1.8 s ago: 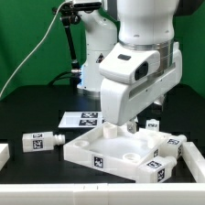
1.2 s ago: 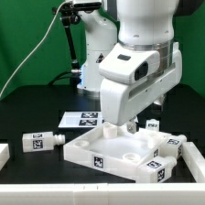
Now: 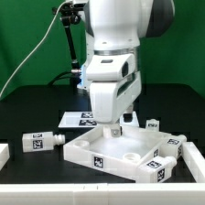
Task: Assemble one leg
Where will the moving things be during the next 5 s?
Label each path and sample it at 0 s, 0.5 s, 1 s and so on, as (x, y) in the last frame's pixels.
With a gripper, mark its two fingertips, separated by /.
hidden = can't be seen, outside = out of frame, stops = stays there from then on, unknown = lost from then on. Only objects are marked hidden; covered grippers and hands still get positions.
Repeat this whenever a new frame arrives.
white square tabletop: (117, 151) (117, 151) (116, 150) (116, 150) (116, 151) (116, 154) (118, 160) (125, 165) (129, 167) stops
white table leg: (155, 172) (155, 172) (155, 172) (155, 172) (159, 172) (176, 174) (187, 176) (188, 176) stops
gripper: (119, 135)/(129, 122) (117, 138)/(125, 127) (126, 131)/(134, 121) (128, 142)/(137, 131) (128, 142)/(134, 135) (129, 139)/(130, 138) (120, 145)/(120, 144) (121, 152)/(121, 151) (128, 147)/(129, 141) (129, 142)/(136, 133) (122, 139)/(146, 131)

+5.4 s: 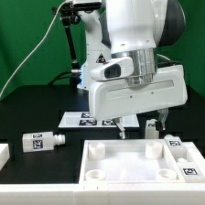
white table leg: (152, 129) (152, 129) (152, 129) (152, 129) (152, 129) (152, 129) (152, 129) (152, 129) (152, 129) (152, 129) (153, 125)
gripper: (128, 137)/(157, 131) (127, 132)/(159, 129) (137, 120)/(167, 121) (130, 114)/(159, 116) (127, 117)/(156, 118) (131, 128)/(162, 124) (137, 123)/(167, 124) (135, 122)/(165, 124) (137, 127)/(166, 129) (140, 130)/(163, 132) (143, 124)/(156, 125)

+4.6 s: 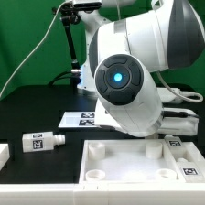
white table leg: (152, 129) (153, 123) (154, 117) (157, 111) (161, 106) (162, 106) (164, 109) (167, 124) (167, 133) (166, 139) (166, 145)
gripper: (142, 130)/(160, 132) (143, 119)/(156, 120) (146, 112)/(160, 112) (144, 107)/(159, 106) (153, 98)/(168, 96) (153, 92)/(170, 89) (155, 91)/(173, 88) (157, 109)/(175, 106) (157, 112)/(175, 109) (158, 122)/(176, 119) (156, 128)/(174, 125)

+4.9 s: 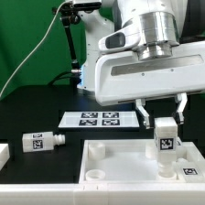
white table leg: (166, 145) (168, 148) (169, 150) (168, 151) (167, 152) stops
gripper: (156, 127)/(174, 125) (157, 130)/(175, 128) (158, 134)/(177, 131) (157, 137)/(175, 135) (152, 140)/(180, 137) (141, 117)/(184, 111) (145, 118)/(186, 112) (143, 119)/(185, 113) (142, 131)/(184, 126) (145, 139)/(184, 134) (156, 139)/(175, 137)

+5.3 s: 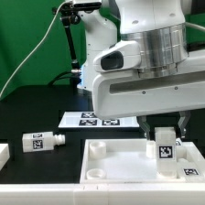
gripper: (156, 139)/(175, 137) (157, 138)/(174, 139) (163, 137)/(173, 142) (161, 136)/(175, 144) (156, 135)/(187, 144) (147, 139)/(189, 141) (144, 144)/(185, 140) (155, 143)/(173, 142) (157, 143)/(176, 143) (158, 143)/(175, 145) (166, 141)/(177, 145)

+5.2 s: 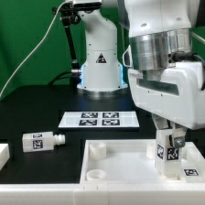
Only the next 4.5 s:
gripper: (167, 141)/(176, 145) (161, 139)/(184, 147) (154, 140)/(191, 145) (151, 142)/(194, 142) (153, 145)/(185, 141) (161, 144)/(178, 142) (157, 144)/(176, 143) (158, 141)/(174, 144) (161, 140)/(176, 145) (149, 141)/(185, 147)

